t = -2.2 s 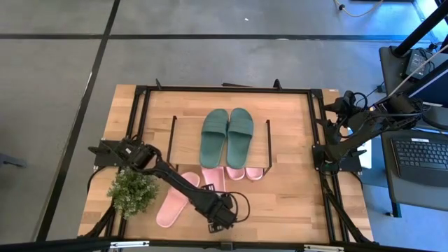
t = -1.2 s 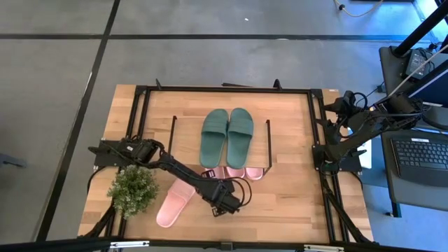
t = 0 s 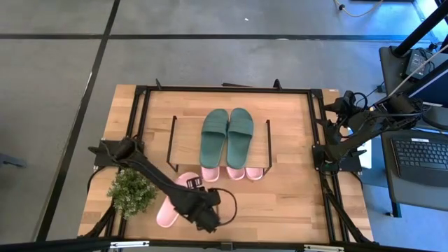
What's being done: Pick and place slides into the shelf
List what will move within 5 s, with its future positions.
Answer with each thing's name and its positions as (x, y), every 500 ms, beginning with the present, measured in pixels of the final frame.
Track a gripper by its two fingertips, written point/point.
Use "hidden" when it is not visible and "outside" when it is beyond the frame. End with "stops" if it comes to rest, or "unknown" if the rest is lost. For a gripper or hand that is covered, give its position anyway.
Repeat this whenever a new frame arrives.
pink slide: (178, 200) (178, 200) (178, 199) (180, 197) (181, 197) (183, 196) (184, 194) (187, 191) (189, 188) stops
robot's left gripper: (205, 197)/(207, 206) (192, 200)/(192, 209) (178, 195)/(178, 203) (178, 181)/(178, 188) (181, 180)/(181, 187) (182, 181)/(182, 185) (181, 185)/(181, 185) (185, 179)/(185, 179) (186, 175)/(186, 175) (184, 175)/(184, 175) (182, 174)/(182, 174)

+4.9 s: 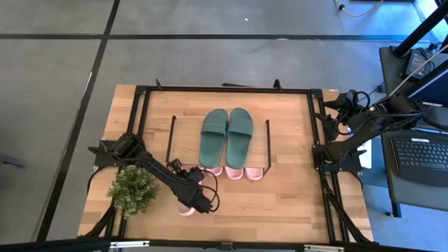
pink slide: (190, 188) (188, 186) (188, 186) (189, 185) (188, 183) (188, 183) (188, 183) (188, 183) (188, 181) (188, 174) (189, 166)
robot's left gripper: (183, 174)/(183, 174) (183, 173)/(183, 173) (184, 174)/(184, 174) (185, 172)/(186, 175) (184, 171)/(187, 177) (187, 181)/(189, 188) (197, 219)/(198, 227) (188, 215)/(190, 223) (182, 205)/(184, 212) (187, 197)/(188, 204) (191, 188)/(193, 195)

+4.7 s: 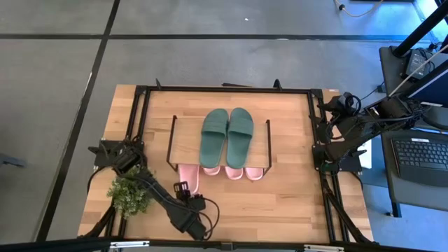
pink slide: (213, 150) (211, 148) (210, 145) (210, 143) (210, 143) (210, 143) (210, 143) (210, 143) (210, 142) stops
pink slide: (189, 171) (190, 162) (189, 156) (189, 152) (189, 151) (189, 151) (189, 151) (189, 151) (190, 149) (190, 145) (191, 141)
robot's left gripper: (189, 194)/(190, 201) (190, 186)/(192, 193) (188, 180)/(190, 186) (185, 176)/(187, 182) (183, 181)/(186, 187) (187, 181)/(190, 188) (181, 180)/(184, 186) (184, 175)/(187, 181) (185, 170)/(188, 176) (185, 164)/(187, 170) (186, 159)/(188, 164)

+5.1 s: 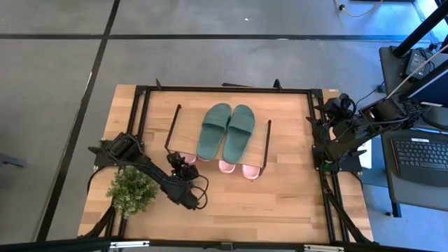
robot's left gripper: (186, 158)/(188, 164) (181, 166)/(185, 172) (183, 165)/(186, 172) (183, 164)/(186, 171) (183, 165)/(186, 171) (183, 165)/(186, 172) (183, 164)/(186, 171) (182, 171)/(185, 178) (173, 137)/(176, 146) (161, 124)/(162, 132) (155, 131)/(153, 140)
robot's right gripper: (306, 118)/(314, 108) (305, 118)/(313, 109) (280, 146)/(285, 134) (259, 194)/(259, 180) (255, 193)/(256, 180) (259, 181)/(261, 169) (259, 172)/(263, 160) (262, 181)/(264, 169) (272, 149)/(275, 135) (289, 133)/(290, 120) (295, 128)/(296, 115)

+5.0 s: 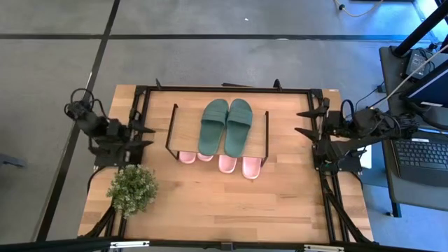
robot's left gripper: (155, 131)/(153, 140) (159, 112)/(161, 119) (163, 108)/(167, 114) (162, 103)/(167, 108) stops
robot's right gripper: (295, 128)/(296, 115) (292, 129)/(294, 116) (299, 122)/(302, 109) (303, 122)/(305, 109) (302, 123)/(305, 110) (295, 128)/(298, 116) (296, 120)/(301, 109) (295, 112)/(302, 103) (289, 111)/(297, 102) (286, 111)/(293, 103) (285, 112)/(292, 104)

